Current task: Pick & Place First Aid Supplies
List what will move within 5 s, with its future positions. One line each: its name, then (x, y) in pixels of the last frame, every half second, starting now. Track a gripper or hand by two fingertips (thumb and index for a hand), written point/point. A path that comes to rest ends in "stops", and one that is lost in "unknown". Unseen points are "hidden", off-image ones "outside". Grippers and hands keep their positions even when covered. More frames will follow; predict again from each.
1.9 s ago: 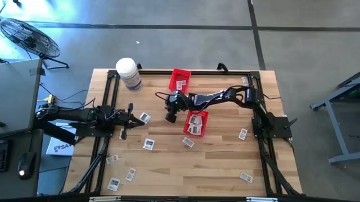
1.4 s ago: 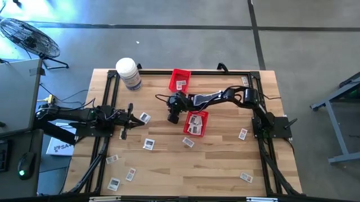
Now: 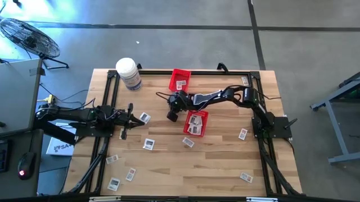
narrow white packet: (188, 142) (188, 142) (188, 142) (188, 142) (188, 142) (188, 142) (188, 142) (188, 143) (187, 146) (187, 150) (186, 151)
robot's right gripper: (172, 106)/(172, 106) (169, 101)/(169, 101) (169, 87)/(169, 87) (176, 81)/(178, 79) (164, 134)/(164, 129) (187, 155)/(188, 150) (189, 151)/(190, 146) (191, 151)/(192, 147) (185, 162)/(185, 158) (207, 155)/(208, 151) (208, 131)/(210, 127)

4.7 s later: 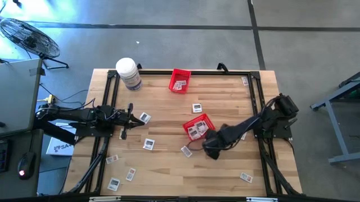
red plastic basket: (199, 128) (190, 123) stops
narrow white packet: (186, 151) (186, 151) (186, 151) (186, 151) (186, 151) (186, 149) (181, 137) (175, 112) (177, 93) (178, 86) (178, 86)
robot's right gripper: (215, 145)/(218, 141) (200, 129)/(202, 124) (193, 156)/(193, 151) (189, 160)/(189, 155) (190, 155)/(190, 152) (190, 152)/(190, 152) (181, 152)/(181, 152) (173, 106)/(173, 106) (175, 86)/(175, 86) (182, 91)/(183, 88) (199, 105)/(200, 102)

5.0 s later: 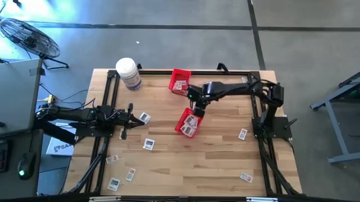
square white packet: (197, 108) (197, 108) (197, 108) (201, 106) (209, 106) (210, 106) hidden hidden hidden hidden hidden
robot's right gripper: (199, 105)/(200, 102) (196, 109)/(197, 106) (197, 104)/(198, 102) (203, 105)/(204, 102) (206, 101)/(207, 99) (204, 101)/(205, 99) (203, 104)/(205, 103) (205, 104)/(208, 103) (206, 104)/(207, 104) (205, 104)/(206, 104) (201, 100)/(201, 100)

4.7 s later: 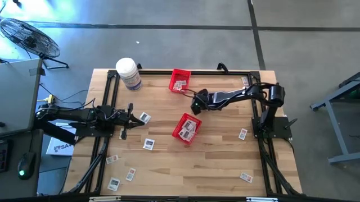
robot's right gripper: (203, 102)/(204, 102) (201, 101)/(202, 100) (203, 101)/(207, 100) (205, 104)/(209, 103) (205, 105)/(206, 105) (204, 105)/(205, 105) (197, 98)/(197, 98) (191, 91)/(191, 91) (182, 77)/(182, 77) (183, 77)/(183, 77) (180, 85)/(180, 85)

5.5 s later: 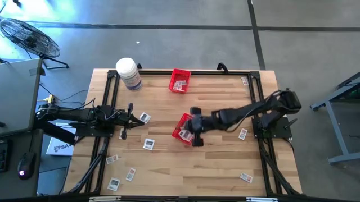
robot's right gripper: (184, 128)/(184, 128) (190, 136)/(189, 132) (231, 130)/(232, 126) (245, 130)/(246, 127) (244, 130)/(246, 126) (244, 131)/(245, 128) (247, 133)/(249, 130) (247, 130)/(247, 130) (224, 120)/(224, 120) (191, 77)/(191, 77) (181, 78)/(181, 78)

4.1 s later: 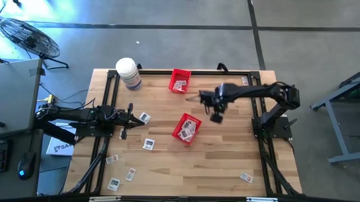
human hand: outside outside outside (206, 188)/(214, 187) (249, 200)/(256, 199) (249, 196)/(258, 195) (250, 192)/(261, 190) (251, 191)/(262, 188) (251, 190)/(262, 188) (248, 190)/(261, 189) (240, 195)/(252, 194)
robot's right gripper: (220, 110)/(220, 110) (187, 75)/(187, 75) (182, 80)/(182, 79) (198, 74)/(200, 70) (227, 74)/(230, 72) (236, 77)/(239, 77) (240, 79)/(243, 79) (240, 81)/(243, 81) (239, 78)/(242, 78) (239, 81)/(241, 82) (230, 82)/(233, 82)

